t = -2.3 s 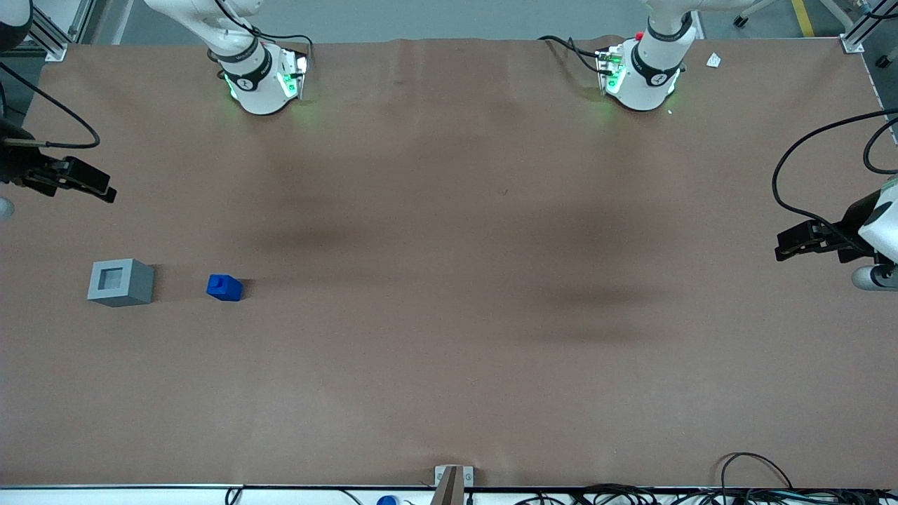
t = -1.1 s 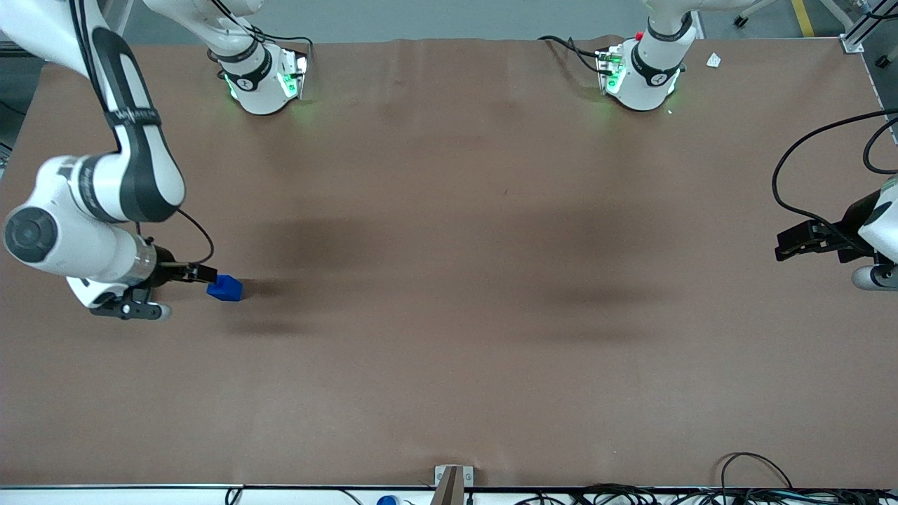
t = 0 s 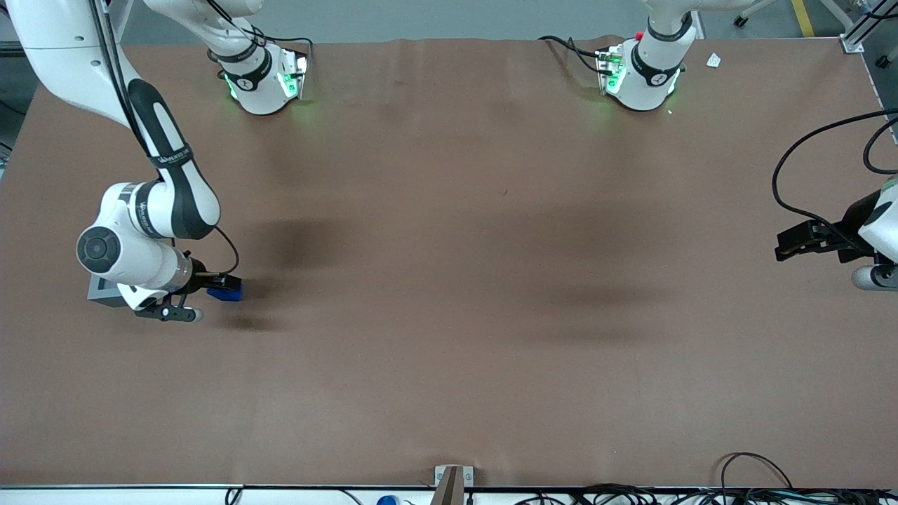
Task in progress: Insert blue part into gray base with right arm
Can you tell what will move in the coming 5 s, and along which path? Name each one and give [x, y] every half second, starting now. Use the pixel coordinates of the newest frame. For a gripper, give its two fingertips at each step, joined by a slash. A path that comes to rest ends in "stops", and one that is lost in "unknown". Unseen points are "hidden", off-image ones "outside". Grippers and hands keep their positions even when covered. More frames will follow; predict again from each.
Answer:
blue part: [224, 288] [227, 289] [219, 284] [148, 272] [99, 267] [95, 273] stops
gripper: [201, 284]/[236, 287] [212, 286]/[233, 287] [209, 282]/[228, 283] [132, 269]/[154, 267] [80, 264]/[103, 262] [75, 270]/[97, 269] [79, 274]/[101, 272] stops

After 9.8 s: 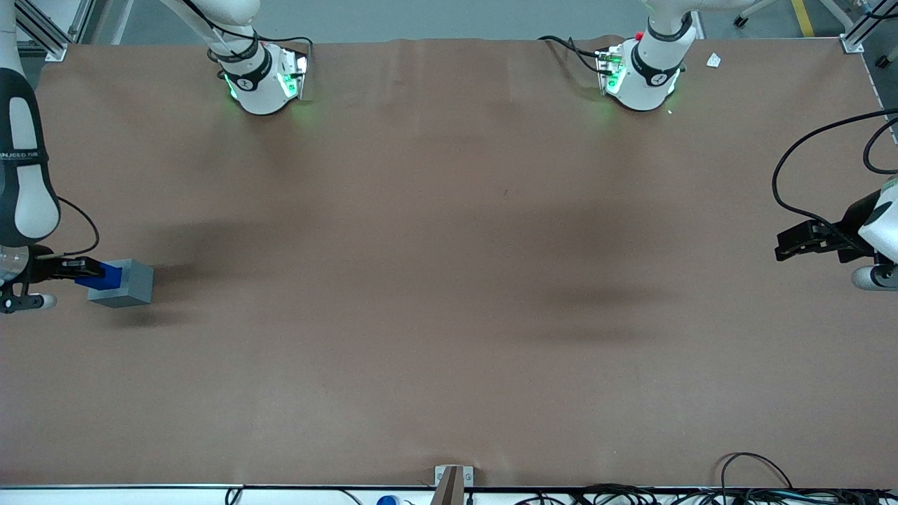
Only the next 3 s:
gripper: [82, 276]/[103, 274] [83, 277]/[103, 274] [75, 278]/[107, 274] [72, 275]/[110, 272] [35, 271]/[80, 267] [41, 240]/[93, 238] [49, 225]/[105, 226]

